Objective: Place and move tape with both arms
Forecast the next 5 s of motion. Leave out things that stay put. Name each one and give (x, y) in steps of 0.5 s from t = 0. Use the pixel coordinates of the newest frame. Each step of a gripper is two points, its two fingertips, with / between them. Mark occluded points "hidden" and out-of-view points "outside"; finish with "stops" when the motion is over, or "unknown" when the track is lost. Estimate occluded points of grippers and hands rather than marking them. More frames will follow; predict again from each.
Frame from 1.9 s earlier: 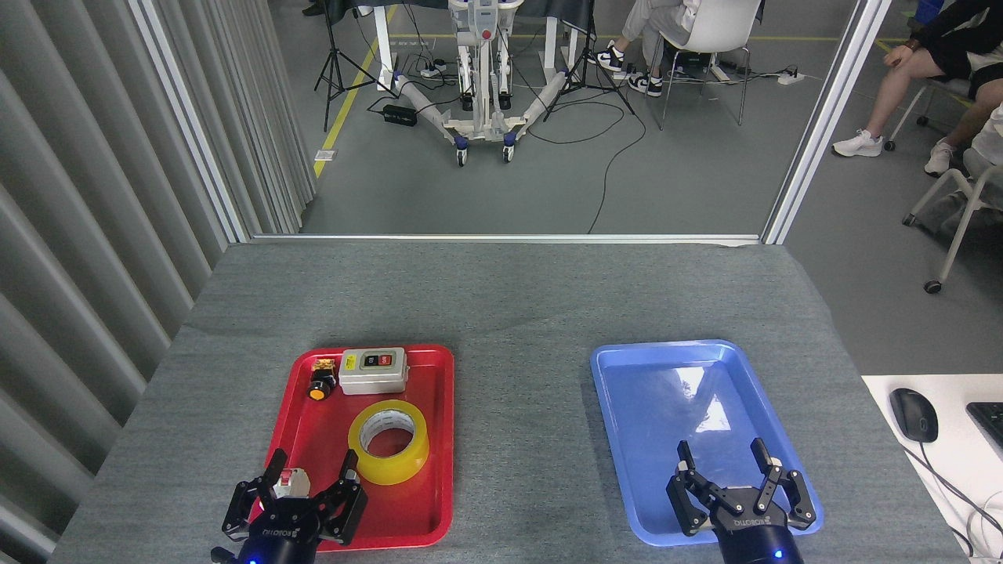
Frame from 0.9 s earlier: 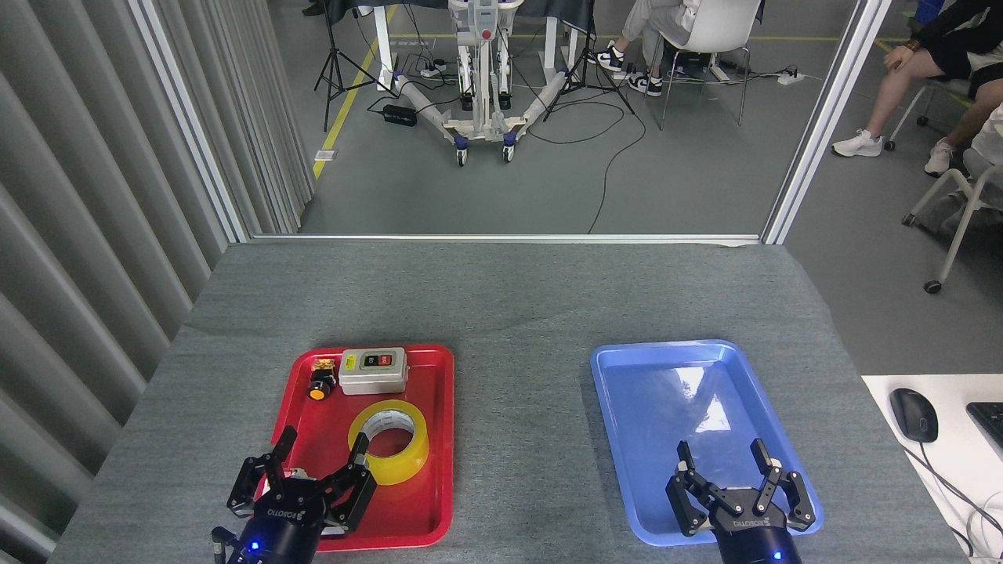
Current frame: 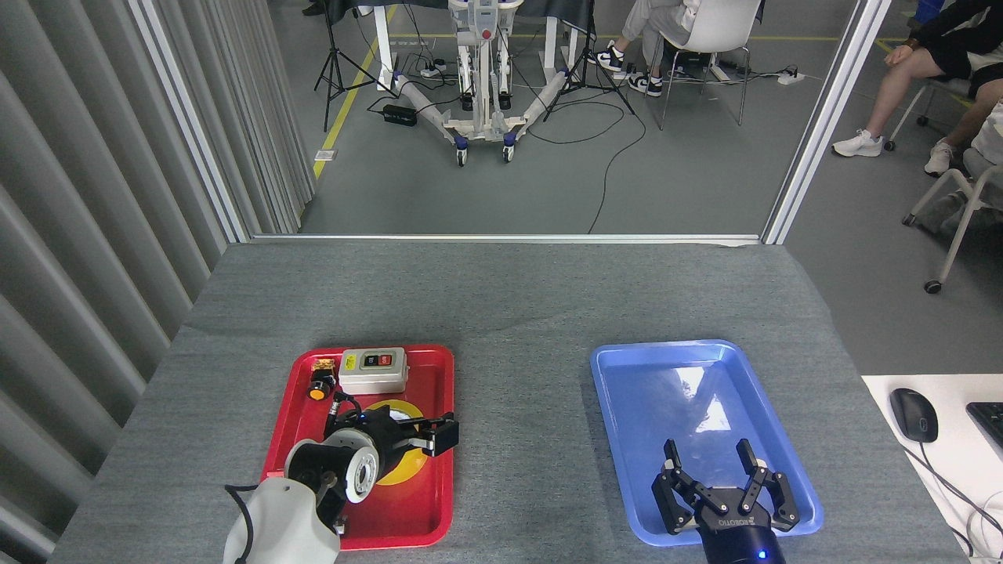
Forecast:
robot's left gripper: (388, 411)/(446, 415) (345, 421)/(404, 413) (334, 409)/(392, 401) (312, 412)/(371, 400) (328, 438)/(387, 425) (337, 439)/(395, 429) (329, 447)/(386, 440) (334, 442)/(373, 439) (341, 440)/(373, 438) (332, 446)/(388, 443) (334, 450)/(390, 447)
robot's right gripper: (740, 441)/(672, 442) (745, 444)/(675, 444) (745, 445)/(676, 445) (747, 445)/(678, 445) (762, 446)/(691, 443) (764, 446)/(693, 443) (765, 446)/(694, 444) (763, 448)/(691, 445) (761, 449)/(689, 447) stops

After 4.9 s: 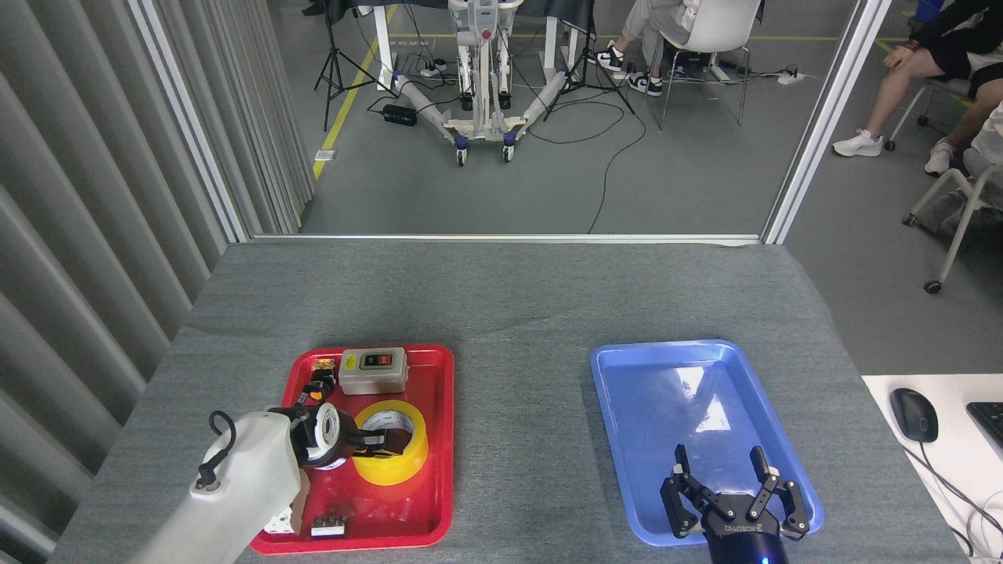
yellow tape roll: (389, 442) (389, 442) (389, 442) (389, 442) (391, 442) (396, 442) (400, 441) (418, 426) (470, 416) (529, 435) (550, 466)
robot's left gripper: (335, 450)/(391, 448) (337, 447)/(393, 443) (340, 443)/(395, 439) (337, 443)/(393, 437) (348, 446)/(389, 444) (361, 441)/(389, 441) (372, 435)/(379, 436) (380, 425)/(387, 425) (458, 416)/(461, 414) (534, 438)/(535, 436) (548, 485)/(548, 485)
robot's right gripper: (755, 449)/(683, 447) (755, 449)/(683, 447) (754, 449)/(683, 448) (755, 450)/(683, 448) (756, 454)/(684, 453) (757, 459)/(685, 457) (757, 461)/(686, 459) (756, 462)/(684, 461) (755, 462)/(684, 461) (772, 460)/(698, 470) (763, 430)/(702, 480)

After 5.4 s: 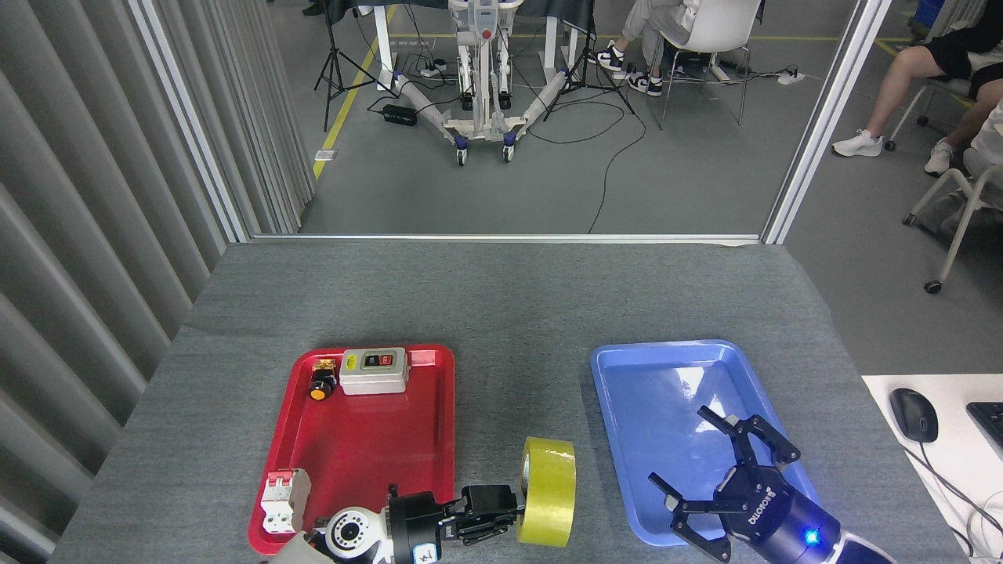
yellow tape roll: (547, 492) (547, 495) (543, 499) (542, 500) (541, 500) (541, 500) (539, 504) (538, 509) (543, 508) (582, 472) (666, 403)
robot's left gripper: (545, 502)/(545, 502) (545, 506)/(545, 506) (541, 511)/(541, 511) (540, 512)/(540, 512) (539, 512)/(539, 512) (537, 512)/(537, 512) (517, 535)/(529, 504) (517, 533)/(529, 502) (505, 527)/(517, 495) (448, 481)/(450, 451) (367, 455)/(378, 432)
robot's right gripper: (698, 411)/(653, 473) (631, 423)/(604, 497) (586, 417)/(566, 488) (564, 432)/(548, 496) (554, 447)/(545, 482) (551, 456)/(547, 472) (552, 461)/(550, 470) (552, 464)/(550, 472) (553, 470)/(553, 470) (586, 449)/(586, 449) (710, 365)/(710, 365)

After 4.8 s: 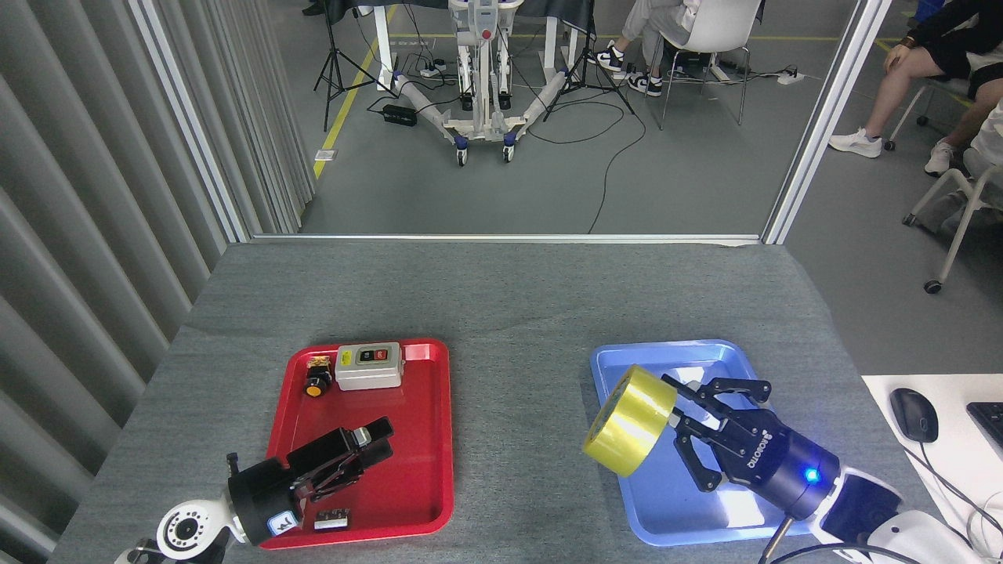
yellow tape roll: (630, 420) (723, 375) (749, 416) (725, 405) (697, 409) (684, 407) stops
robot's left gripper: (393, 448)/(393, 426) (339, 433)/(355, 411) (280, 388)/(315, 378) (292, 440)/(349, 453) (268, 456)/(338, 460) (255, 445)/(325, 448) (251, 436)/(319, 436) (249, 431)/(317, 432) stops
robot's right gripper: (653, 389)/(653, 389) (758, 369)/(758, 369) (786, 417)/(786, 417) (762, 408)/(761, 408) (736, 414)/(727, 412) (727, 418)/(708, 413) (734, 418)/(708, 412) (730, 397)/(699, 393) (766, 358)/(705, 355) (801, 354)/(731, 354) (818, 434)/(744, 431)

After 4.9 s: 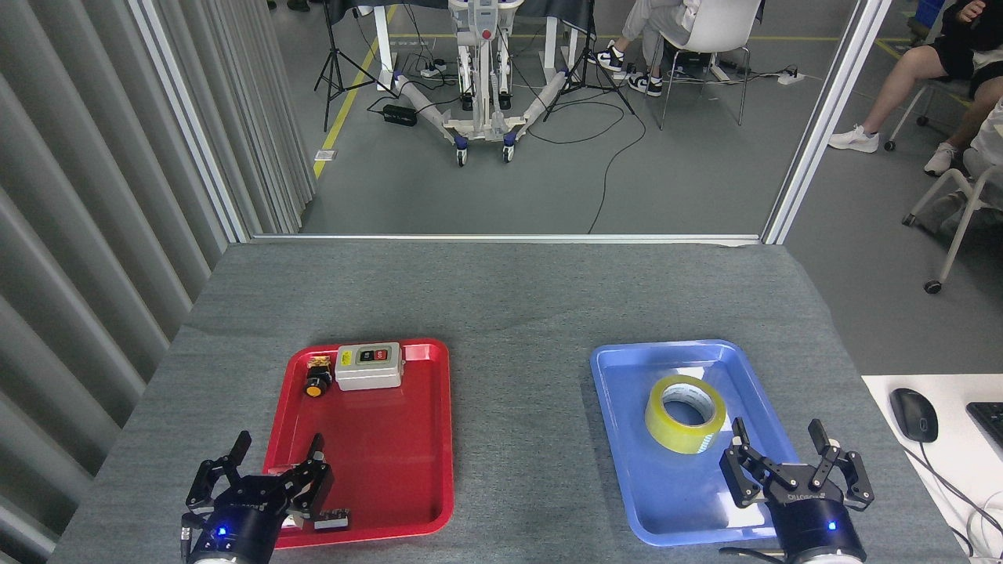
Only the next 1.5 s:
robot's left gripper: (247, 432)/(315, 433) (239, 427)/(309, 428) (219, 437)/(290, 434) (220, 449)/(289, 445)
robot's right gripper: (815, 423)/(741, 422) (816, 453)/(742, 445) (809, 439)/(736, 439) (810, 442)/(737, 439)

